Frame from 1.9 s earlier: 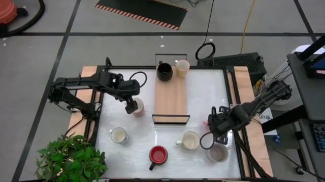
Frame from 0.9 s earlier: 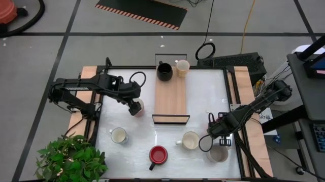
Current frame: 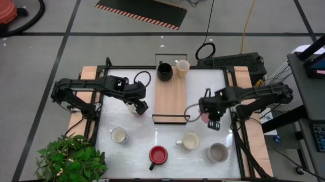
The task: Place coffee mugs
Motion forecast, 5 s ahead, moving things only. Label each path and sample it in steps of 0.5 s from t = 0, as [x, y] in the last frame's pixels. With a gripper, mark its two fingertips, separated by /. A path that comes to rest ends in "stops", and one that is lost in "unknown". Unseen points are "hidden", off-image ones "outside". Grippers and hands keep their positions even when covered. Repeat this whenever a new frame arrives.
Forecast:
pink mug: [207, 116] [195, 103] [189, 92] [186, 86] [183, 83] [182, 83] [182, 83] stops
robot's left gripper: [139, 97]/[147, 106] [140, 98]/[147, 107] [139, 95]/[147, 104] [138, 94]/[145, 105] [134, 93]/[139, 104] [134, 92]/[140, 104] [134, 88]/[141, 99] [133, 87]/[141, 96] [132, 88]/[142, 96] [128, 92]/[137, 101] [132, 103]/[134, 112]
robot's right gripper: [211, 118]/[211, 118] [198, 106]/[198, 106] [186, 98]/[186, 97] [179, 92]/[180, 92] [177, 88]/[178, 88] [177, 87]/[177, 87] [177, 85]/[178, 85] [178, 86]/[180, 85] [178, 85]/[180, 83] [179, 80]/[182, 76] [183, 76]/[187, 71]

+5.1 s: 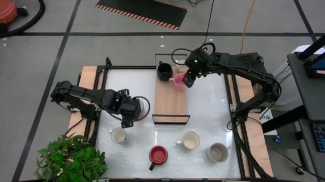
rose and white mug: [136, 107] [136, 107] hidden hidden hidden hidden hidden [160, 84] [163, 87] hidden hidden
robot's left gripper: [132, 105]/[133, 114] [136, 111]/[135, 119] [140, 113]/[140, 118] [139, 109]/[139, 112] [137, 101]/[138, 108] [136, 103]/[136, 106] [143, 93]/[143, 94] [156, 85]/[156, 86] [162, 90]/[162, 90] [164, 88]/[165, 90] [165, 88]/[166, 90]

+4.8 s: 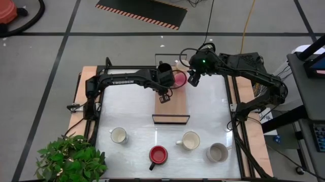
robot's left gripper: [165, 88]/[166, 90] [164, 83]/[165, 85] [154, 89]/[154, 91] [158, 93]/[158, 95] [161, 91]/[161, 93] [161, 93]/[162, 95] [153, 95]/[154, 97] [148, 96]/[148, 99] [145, 94]/[146, 97] [146, 93]/[146, 95] [142, 96]/[143, 98]
robot's right gripper: [187, 70]/[190, 65] [186, 70]/[189, 64] [186, 70]/[189, 65] [185, 71]/[188, 66] [184, 70]/[188, 65] [185, 70]/[188, 65] [186, 82]/[188, 78] [195, 111]/[199, 109] [198, 138]/[204, 137] [213, 149]/[219, 148] [212, 156]/[218, 154]

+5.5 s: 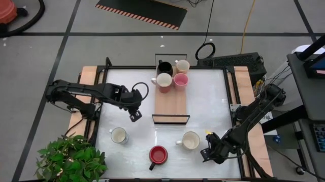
gray mug: hidden hidden [222, 142] [212, 120] [201, 101] [189, 95] [184, 95] [181, 95] stops
robot's left gripper: [138, 106]/[139, 108] [134, 111]/[135, 113] [134, 112]/[135, 114] [135, 108]/[136, 110] [136, 104]/[137, 106] [135, 105]/[136, 108] [135, 106]/[136, 109] [135, 106]/[136, 108] [135, 105]/[136, 108] [127, 112]/[128, 114] [122, 121]/[123, 122]
robot's right gripper: [208, 157]/[213, 155] [212, 153]/[213, 153] [214, 138]/[214, 138] [210, 118]/[211, 118] [191, 102]/[191, 102] [179, 97]/[179, 97] [174, 97]/[174, 97] [172, 96]/[174, 96] [169, 95]/[173, 94] [167, 89]/[171, 88] [171, 84]/[175, 83]

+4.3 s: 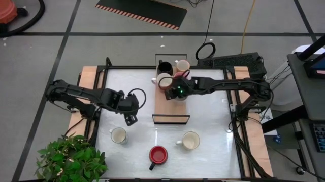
white patterned mug: [119, 135] [119, 135] [119, 135] [119, 135] hidden hidden [123, 124] [132, 102] [146, 88] [154, 88] [158, 92]
robot's left gripper: [133, 108]/[134, 111] [121, 119]/[123, 121] [115, 126]/[118, 129] [118, 134]/[124, 137] [121, 138]/[127, 141] [124, 138]/[127, 141] [126, 128]/[127, 128] [139, 103]/[140, 104] [151, 85]/[151, 85] [163, 88]/[164, 88] [164, 92]/[165, 92]
robot's right gripper: [167, 93]/[171, 92] [171, 84]/[175, 83] [170, 88]/[174, 87] [170, 91]/[173, 90] [170, 91]/[173, 90] [172, 92]/[175, 91] [177, 92]/[181, 89] [196, 82]/[199, 80] [199, 84]/[202, 80] [201, 85]/[203, 81] [202, 86]/[205, 82]

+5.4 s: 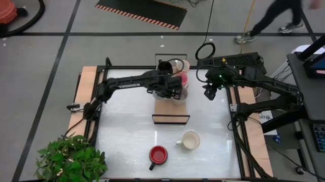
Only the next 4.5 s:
robot's left gripper: [167, 93]/[168, 94] [168, 94]/[170, 94] [165, 93]/[172, 94] [167, 93]/[174, 94] [165, 102]/[171, 105] [165, 108]/[169, 109] [165, 104]/[169, 104] [162, 102]/[166, 103] [162, 107]/[166, 107] [154, 111]/[158, 111]
robot's right gripper: [202, 86]/[205, 82] [203, 86]/[206, 82] [203, 86]/[206, 82] [200, 95]/[202, 90] [193, 98]/[193, 94] [192, 98]/[193, 94] [196, 98]/[196, 94] [201, 99]/[201, 95] [205, 100]/[206, 96] [204, 98]/[207, 96]

